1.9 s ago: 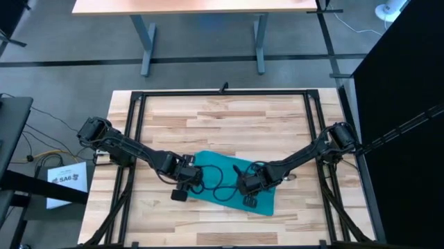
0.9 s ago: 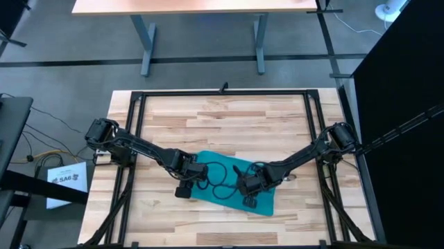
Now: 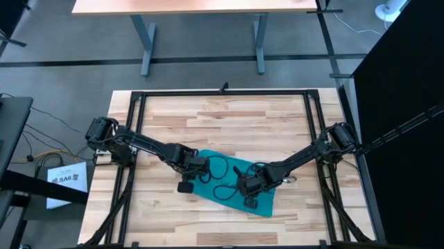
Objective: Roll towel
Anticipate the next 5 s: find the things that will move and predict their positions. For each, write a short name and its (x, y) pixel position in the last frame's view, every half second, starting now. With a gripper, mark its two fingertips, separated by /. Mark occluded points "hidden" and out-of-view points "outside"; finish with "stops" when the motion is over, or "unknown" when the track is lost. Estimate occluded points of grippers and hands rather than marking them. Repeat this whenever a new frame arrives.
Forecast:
teal towel: (232, 182) (232, 182) (232, 182) (233, 182) (235, 183) (239, 186) (243, 188) stops
metal spoon: (267, 173) (267, 173) (267, 174) (266, 174) (265, 174) (273, 176) (276, 178) stops
left gripper: (196, 181)/(198, 176) (196, 177)/(198, 171) (196, 174)/(198, 166) (197, 178)/(199, 171) (198, 185)/(200, 178) (196, 193)/(199, 186) (195, 200)/(199, 192) (197, 205)/(202, 196) (201, 205)/(205, 197) stops
right gripper: (247, 192)/(245, 187) (249, 192)/(246, 186) (250, 192)/(247, 185) (253, 198)/(251, 191) (257, 207)/(255, 199) (264, 212)/(263, 203) (270, 214)/(268, 205) (272, 214)/(270, 206) (272, 216)/(271, 209) (271, 217)/(270, 213) (271, 217)/(270, 214)

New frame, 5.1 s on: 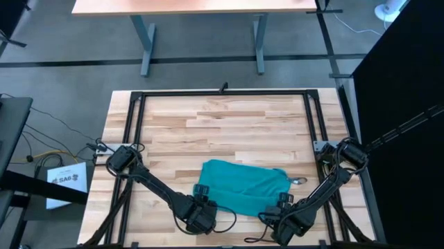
teal towel: (243, 188) (245, 190) (246, 196) (249, 193) (251, 191) (253, 190) stops
metal spoon: (277, 178) (279, 182) (280, 193) hidden hidden hidden hidden (281, 194) (281, 194) hidden hidden
left gripper: (202, 203)/(203, 201) (201, 201)/(203, 199) (202, 198)/(203, 196) (207, 187)/(209, 185) (212, 179)/(213, 177) (216, 173)/(217, 171) (213, 177)/(217, 168) (210, 183)/(214, 173) (209, 183)/(212, 173) (212, 180)/(215, 171) (215, 177)/(219, 170)
right gripper: (271, 216)/(270, 214) (272, 219)/(271, 217) (273, 226)/(272, 224) (280, 221)/(279, 219) (281, 213)/(281, 211) (281, 205)/(280, 203) (285, 210)/(283, 204) (286, 216)/(284, 208) (285, 214)/(283, 208) (287, 210)/(285, 205) (288, 207)/(286, 202)

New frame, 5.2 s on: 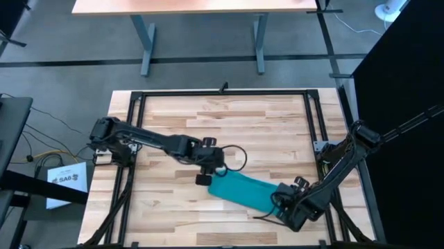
teal towel: (255, 194) (255, 195) (255, 195) (255, 195) (255, 195) (255, 196) (255, 196) (256, 194) (257, 191) (261, 184) (265, 176)
left gripper: (216, 176)/(220, 169) (216, 175)/(223, 168) (216, 176)/(223, 170) (218, 178)/(225, 172) (219, 180)/(225, 175) (220, 181)/(224, 177) (221, 182)/(224, 179) (221, 179)/(223, 177) (224, 173)/(226, 171) (226, 165)/(228, 163) (231, 156)/(233, 154)
right gripper: (289, 205)/(287, 201) (299, 205)/(296, 198) (301, 206)/(298, 199) (300, 206)/(297, 199) (298, 205)/(296, 200) (297, 204)/(295, 200) (296, 203)/(295, 201) (296, 203)/(295, 200) (297, 201)/(296, 199) (303, 195)/(301, 192) (303, 193)/(302, 190)

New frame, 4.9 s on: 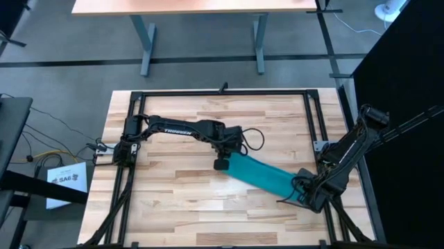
teal towel: (265, 177) (265, 174) (266, 174) (266, 174) (259, 167) (243, 159) (237, 156) (238, 156) (241, 156) stops
left gripper: (231, 157)/(233, 155) (230, 152)/(232, 150) (230, 161)/(233, 158) (232, 160)/(234, 158) (226, 153)/(228, 150) (209, 150)/(211, 148) (203, 150)/(205, 146) (204, 151)/(206, 146) (210, 155)/(212, 148) (213, 155)/(215, 148) (214, 154)/(216, 149)
right gripper: (303, 193)/(302, 190) (303, 192)/(302, 189) (305, 196)/(302, 192) (300, 194)/(298, 191) (289, 183)/(287, 180) (278, 170)/(276, 166) (273, 166)/(272, 161) (273, 168)/(271, 162) (273, 169)/(271, 163) (273, 167)/(271, 161) (276, 169)/(275, 165)

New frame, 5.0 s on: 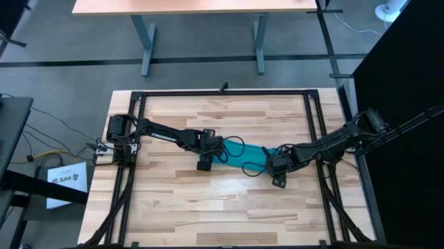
teal towel: (243, 156) (245, 159) (245, 160) (245, 160) (245, 160) (244, 160) (244, 161) (246, 158) (250, 154) stops
left gripper: (214, 154)/(216, 149) (213, 153)/(215, 149) (211, 152)/(214, 147) (210, 154)/(213, 148) (210, 155)/(213, 149) (210, 151)/(213, 146) (210, 147)/(212, 143) (212, 140)/(215, 137) (217, 132)/(220, 129) (219, 132)/(223, 128) (221, 126)/(224, 122)
right gripper: (276, 169)/(275, 165) (278, 173)/(276, 170) (278, 175)/(277, 172) (278, 175)/(277, 172) (278, 175)/(277, 172) (277, 177)/(276, 174) (276, 179)/(275, 176) (278, 178)/(278, 174) (282, 174)/(283, 171) stops

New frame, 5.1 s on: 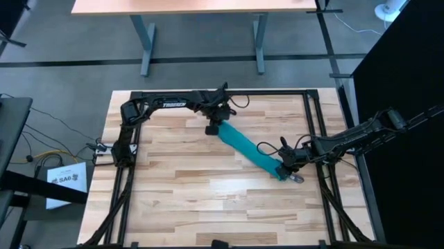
teal towel: (250, 150) (250, 149) (250, 149) (251, 150) (251, 151) (251, 151) (248, 152) (242, 151) (239, 149) stops
metal spoon: (277, 167) (277, 167) (277, 167) (278, 166) (278, 166) (279, 166) (277, 162) (271, 155) (267, 151) (265, 148) (265, 148)
left gripper: (221, 124)/(225, 121) (221, 122)/(224, 119) (218, 122)/(223, 117) (221, 126)/(226, 120) (224, 129)/(229, 123) (225, 134)/(230, 128) (221, 138)/(225, 133) (213, 141)/(216, 136) (207, 143)/(210, 137) (203, 144)/(206, 138) (203, 144)/(206, 137)
right gripper: (283, 173)/(284, 169) (283, 173)/(284, 169) (282, 174)/(285, 167) (282, 173)/(285, 166) (282, 172)/(285, 165) (284, 171)/(287, 165) (283, 167)/(285, 161) (281, 159)/(283, 154) (279, 154)/(280, 148) (277, 150)/(279, 143) (277, 150)/(279, 142)

